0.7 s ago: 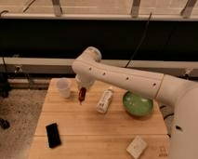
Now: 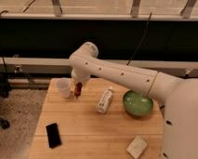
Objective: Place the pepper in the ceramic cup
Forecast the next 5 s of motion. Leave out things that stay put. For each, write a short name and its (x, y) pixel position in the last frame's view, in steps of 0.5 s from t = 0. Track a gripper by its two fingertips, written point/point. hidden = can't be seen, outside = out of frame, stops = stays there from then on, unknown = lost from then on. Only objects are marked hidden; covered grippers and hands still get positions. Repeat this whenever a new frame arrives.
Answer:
dark red dried pepper: (78, 90) (74, 87) (70, 85) (67, 83) (64, 82) (63, 81) (62, 81) stops
robot's right gripper: (80, 87)/(79, 86) (77, 84)/(75, 84) (71, 82)/(70, 82) (69, 81)/(67, 81) (66, 80)/(65, 80) (64, 80)/(63, 80) (64, 79)/(63, 79) (64, 79)/(62, 79) (64, 79)/(62, 79) (64, 78)/(62, 78) (66, 79)/(60, 78)

